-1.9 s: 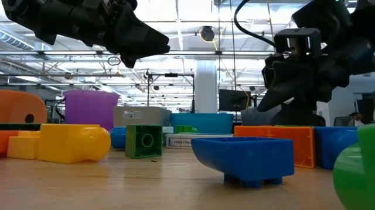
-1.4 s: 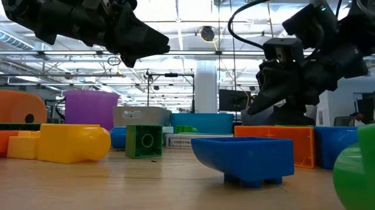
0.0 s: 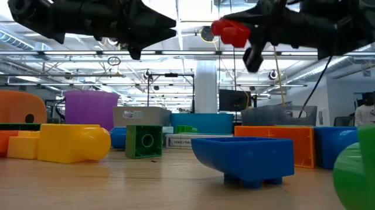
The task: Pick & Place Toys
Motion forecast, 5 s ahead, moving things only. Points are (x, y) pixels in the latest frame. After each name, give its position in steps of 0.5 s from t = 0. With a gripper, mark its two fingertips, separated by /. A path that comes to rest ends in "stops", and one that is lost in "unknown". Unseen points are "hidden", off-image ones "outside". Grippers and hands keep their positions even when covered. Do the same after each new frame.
red toy block: (231, 33) (228, 29) (229, 16) (229, 15) (229, 13) (206, 13) (174, 29) (154, 72) (154, 99) hidden hidden
robot's left gripper: (177, 32)/(177, 23) (189, 20)/(189, 2) (213, 27)/(217, 6) (236, 22)/(240, 1) (236, 22)/(239, 11) (228, 18)/(230, 7) (169, 39)/(174, 37) (152, 82)/(156, 83) (148, 109)/(152, 110) (142, 119)/(145, 121) (139, 120)/(143, 122)
robot's right gripper: (223, 16)/(222, 17) (223, 12)/(223, 12) outside/(225, 0) outside outside outside (237, 1)/(232, 14) (243, 31)/(239, 42) (253, 36)/(248, 48) (255, 39)/(249, 51) (255, 39)/(249, 52)

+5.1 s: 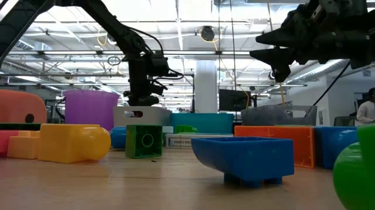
robot's left gripper: (139, 120)/(143, 122) (139, 119)/(143, 122) (143, 111)/(148, 113) (154, 54)/(157, 48) (163, 30)/(161, 14) (175, 18)/outside (187, 26)/(183, 8) (190, 40)/(189, 30) (191, 49)/(190, 40) stops
robot's right gripper: (255, 39)/(249, 52) (255, 39)/(249, 52) (254, 39)/(249, 51) (254, 33)/(249, 44) (255, 26)/(249, 38) (267, 5)/(257, 20) (321, 78)/(313, 83) (340, 100)/(335, 104) (344, 123)/(334, 127) (349, 144)/(340, 145) (296, 121)/(294, 124)

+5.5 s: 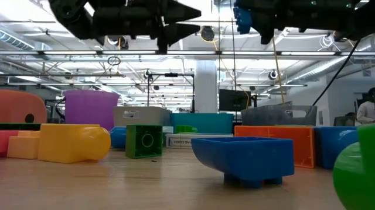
small blue toy block: (244, 20) (243, 17) (242, 13) (241, 14) (236, 10) (189, 38) hidden hidden hidden hidden hidden
purple plastic bucket: (91, 113) (91, 113) (91, 113) (91, 113) (91, 113) (91, 113) (88, 112) stops
robot's left gripper: (201, 27)/(202, 13) (219, 25)/(222, 11) (240, 29)/(245, 9) (242, 24)/(245, 10) (239, 15)/(240, 7) (187, 51)/(189, 49) (143, 98)/(146, 99) (136, 118)/(140, 120) (142, 110)/(148, 112) (158, 61)/(161, 54) (155, 41)/(146, 25)
robot's right gripper: (235, 2)/(234, 11) (231, 1)/(230, 10) outside/(231, 4) outside/(231, 3) outside outside/(238, 2) (240, 9)/(236, 18) (240, 16)/(237, 25) (240, 20)/(237, 29) (240, 21)/(237, 30) (240, 41)/(236, 51)

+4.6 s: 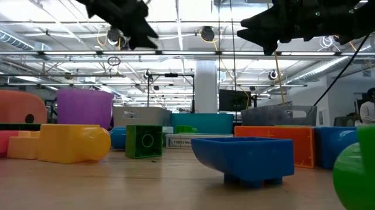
light green toy block: (289, 136) (289, 136) (289, 136) (289, 136) (277, 119) (261, 99) (248, 80) (236, 62) (226, 47) stops
robot's left gripper: (158, 47)/(158, 37) (154, 40)/(144, 23) (156, 18)/outside (157, 21)/(147, 1) (157, 22)/(147, 1) (158, 29)/(152, 13) (180, 46)/(179, 37) (220, 38)/(219, 28) (223, 42)/(225, 36) (224, 40)/(225, 37) (223, 44)/(223, 42)
robot's right gripper: (240, 22)/(237, 32) (243, 45)/(238, 55) (291, 109)/(274, 117) (308, 141)/(287, 143) (283, 137)/(277, 138) (253, 76)/(248, 78) (230, 39)/(227, 41) (227, 39)/(225, 40) (226, 35)/(224, 37) (226, 32)/(224, 35) (226, 26)/(223, 31)

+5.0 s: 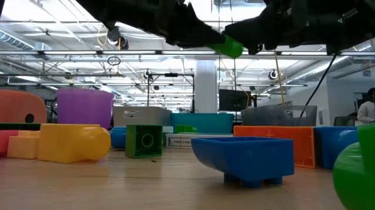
light green toy block: (226, 46) (205, 49) (183, 51) (154, 72) (148, 100) hidden hidden hidden hidden hidden hidden
robot's left gripper: (223, 44)/(223, 42) (210, 50)/(210, 50) (187, 45)/(187, 45) (157, 79)/(157, 79) (152, 104)/(152, 104) (151, 107)/(153, 109) (168, 84)/(167, 80) (188, 26)/(182, 17) outside outside (172, 36)/(163, 24)
robot's right gripper: (226, 26)/(223, 31) (236, 14)/(230, 22) (243, 22)/(236, 29) (248, 45)/(242, 52) (250, 50)/(243, 56) (250, 50)/(243, 56) (250, 52)/(244, 58) (249, 48)/(243, 54) (249, 47)/(243, 54) (260, 33)/(253, 42) (245, 26)/(238, 35)

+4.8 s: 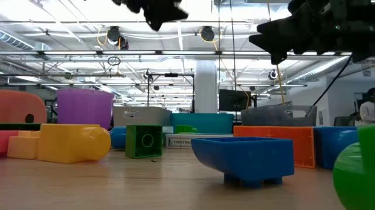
white playing card box: (199, 141) (199, 141) (199, 141) (199, 141) (199, 141) (199, 141) (199, 141) (199, 141) (200, 141) (201, 136) (197, 123)
robot's left gripper: (186, 17)/(179, 2) (160, 50)/(150, 40) (157, 60)/(147, 47) (159, 57)/(150, 46) (155, 60)/(143, 50) (158, 63)/(148, 54) (163, 68)/(157, 60) (169, 70)/(167, 63) stops
robot's right gripper: (255, 26)/(249, 36) (216, 48)/(212, 52) (195, 74)/(194, 80) (189, 60)/(189, 69) (188, 53)/(190, 76) (188, 51)/(191, 79) (194, 82)/(198, 92) (204, 127)/(206, 126) (210, 142)/(211, 138) (214, 146)/(215, 141) (209, 126)/(208, 123)

